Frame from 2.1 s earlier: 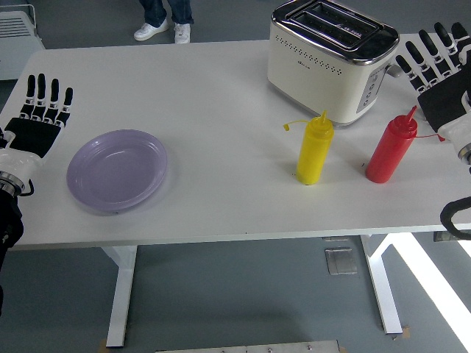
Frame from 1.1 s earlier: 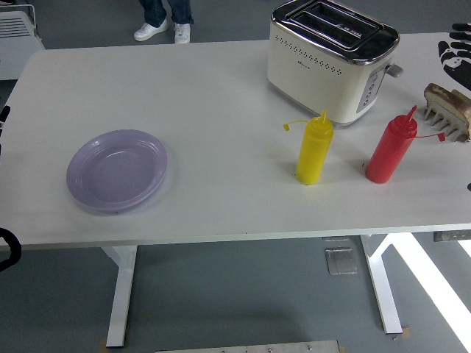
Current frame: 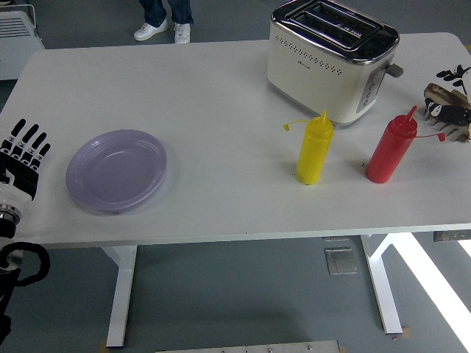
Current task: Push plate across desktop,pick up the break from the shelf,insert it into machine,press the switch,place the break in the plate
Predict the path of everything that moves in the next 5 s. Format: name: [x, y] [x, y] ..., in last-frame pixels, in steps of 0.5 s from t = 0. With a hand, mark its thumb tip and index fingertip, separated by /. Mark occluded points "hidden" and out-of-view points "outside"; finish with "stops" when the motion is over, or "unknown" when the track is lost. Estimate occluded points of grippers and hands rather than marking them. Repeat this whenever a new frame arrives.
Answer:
purple plate: [117, 170] [117, 170] [117, 170] [122, 171] [133, 173] [142, 172] [155, 173] [166, 174] [173, 174] [180, 174] [191, 175]
slice of bread: [450, 108] [450, 108] [450, 108] [450, 108] [449, 107] [448, 102] [445, 93] [442, 73] [423, 44] [394, 10] [349, 7]
left robot hand: [0, 121]/[23, 120] [0, 122]/[32, 124] [8, 125]/[43, 128] [33, 127]/[67, 131] [48, 124]/[81, 129] [60, 122]/[92, 127] [76, 119]/[108, 125] [89, 117]/[120, 123] [99, 114]/[130, 122] [107, 113]/[138, 121] [121, 112]/[151, 121]
right robot hand: [427, 100]/[437, 75] [428, 111]/[440, 84] [431, 110]/[444, 84] [436, 110]/[443, 86] [442, 104]/[445, 86] [446, 96]/[450, 82] [450, 82]/[455, 72] [451, 60]/[454, 51] [437, 35]/[439, 26] [413, 9]/[416, 0] [369, 0]/[372, 0]

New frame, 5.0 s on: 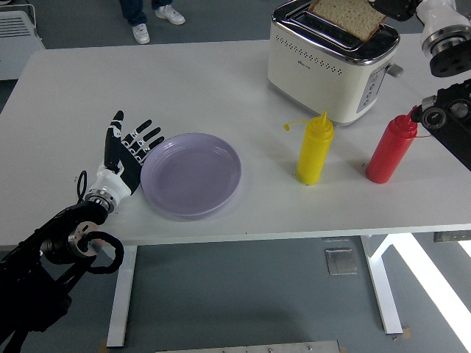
slice of bread: [349, 7] [328, 3] [338, 3] [339, 12] [339, 17] [336, 19] [331, 22] [325, 25] stops
left robot hand: [121, 112]/[151, 121] [127, 113]/[156, 122] [77, 94]/[115, 99] [18, 78]/[64, 76] [5, 76]/[52, 73] [0, 76]/[44, 69] [0, 78]/[40, 69] [0, 80]/[37, 70] [0, 84]/[39, 72] [0, 87]/[32, 71] [0, 90]/[12, 71]
right robot hand: [369, 0]/[372, 0] [344, 0]/[350, 0] [353, 0]/[357, 0] [347, 0]/[352, 0] [346, 3]/[350, 0] [341, 4]/[344, 0] [331, 12]/[335, 1] [319, 24]/[324, 3] [312, 30]/[316, 3] [335, 0]/[338, 0] [437, 0]/[434, 0]

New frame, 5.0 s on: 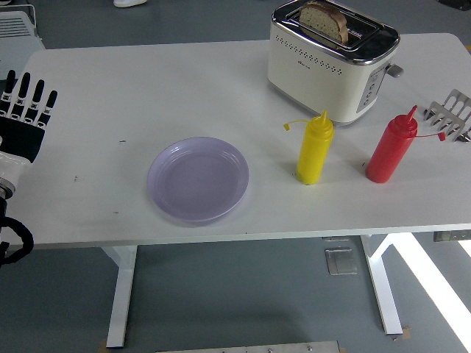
slice of bread: [323, 27] [323, 27] [323, 27] [323, 31] [323, 39] [324, 44] [325, 45] [324, 39] [323, 29] stops
gray toaster lever: [394, 71] [394, 71] [394, 71] [392, 75] [388, 85] [385, 93] [384, 94] [387, 86] [394, 74] stops
left robot hand: [0, 90]/[12, 71] [0, 93]/[8, 73] [0, 95]/[7, 75] [0, 97]/[6, 76] [0, 96]/[4, 75] [0, 95]/[2, 73] [0, 95]/[1, 73] [0, 97]/[0, 75] [0, 100]/[0, 79] [0, 108]/[19, 92] [1, 111]/[40, 102]
right robot hand: [437, 0]/[434, 0] [447, 21]/[436, 17] [422, 58]/[407, 54] [404, 79]/[388, 73] [398, 90]/[384, 83] [396, 98]/[381, 91] [396, 100]/[380, 92] [406, 77]/[391, 70] [428, 28]/[415, 21] [372, 6]/[370, 0] [323, 8]/[328, 0]

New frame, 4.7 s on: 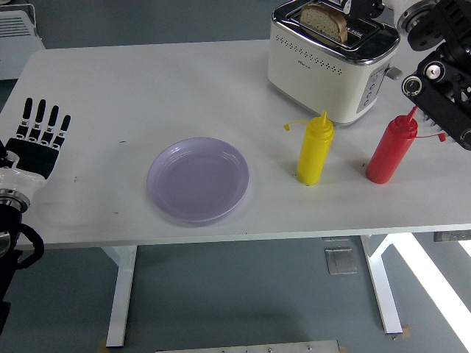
slice of bread: [323, 29] [323, 29] [323, 29] [323, 29] [323, 29] [323, 27] [322, 19] [325, 7] [321, 0] [283, 14] [219, 71]
left robot hand: [0, 111]/[29, 99] [1, 112]/[47, 104] [5, 115]/[49, 109] [5, 116]/[50, 110] [3, 114]/[48, 107] [0, 113]/[44, 105] [0, 112]/[38, 103] [0, 112]/[36, 103] [0, 113]/[35, 104] [0, 115]/[33, 105] [0, 116]/[31, 106]
right robot hand: [346, 6]/[346, 0] [308, 9]/[316, 0] [309, 21]/[317, 4] [311, 29]/[319, 7] [316, 27]/[321, 7] [318, 22]/[323, 6] [320, 12]/[324, 3] [325, 1]/[329, 0] [322, 0]/[325, 0] [288, 2]/[288, 0] [229, 41]/[226, 32]

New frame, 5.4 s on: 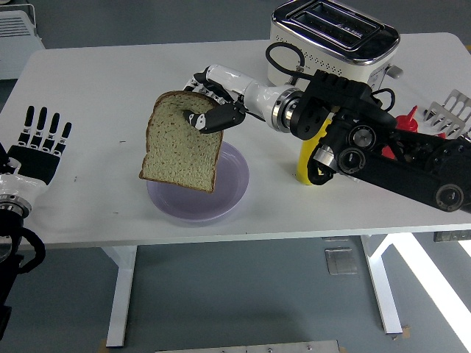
purple plate: [198, 179] [198, 179] [196, 181] [195, 183] [193, 185] [191, 190] [188, 192] [187, 193] stops
slice of bread: [183, 141] [192, 177] [193, 179] [193, 181] [196, 183] [194, 189] [190, 190] [188, 189] stops
left robot hand: [0, 116]/[31, 107] [0, 116]/[32, 107] [0, 118]/[30, 108] [0, 119]/[29, 109] [0, 120]/[27, 109] [0, 121]/[26, 111] [0, 123]/[25, 113] stops
right robot hand: [185, 113]/[181, 96] [193, 152]/[190, 138] [193, 154]/[189, 140] [192, 156]/[188, 143] [193, 160]/[189, 146] [191, 165]/[188, 151] [187, 167]/[186, 151] [184, 166]/[184, 150] [182, 167]/[184, 151] [180, 167]/[183, 150] [178, 164]/[181, 148]

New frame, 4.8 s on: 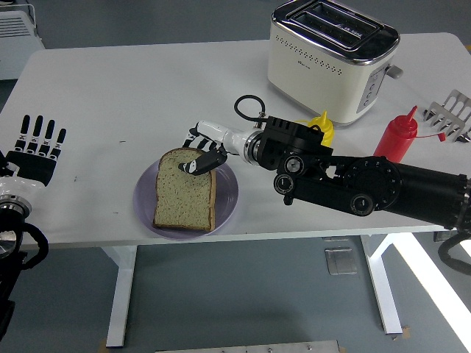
left robot hand: [0, 125]/[27, 115] [0, 125]/[28, 115] [0, 123]/[26, 113] [0, 120]/[20, 108] [0, 119]/[12, 105] [0, 118]/[10, 104] [0, 116]/[9, 101] [0, 116]/[6, 100] stops
right robot hand: [179, 166]/[182, 149] [176, 159]/[180, 144] [167, 137]/[172, 122] [186, 81]/[193, 70] [258, 0]/[269, 0] [394, 0]/[375, 0] [442, 0]/[419, 0] [464, 4]/[447, 1] [470, 21]/[457, 15] [470, 39]/[457, 35] [470, 41]/[456, 37]

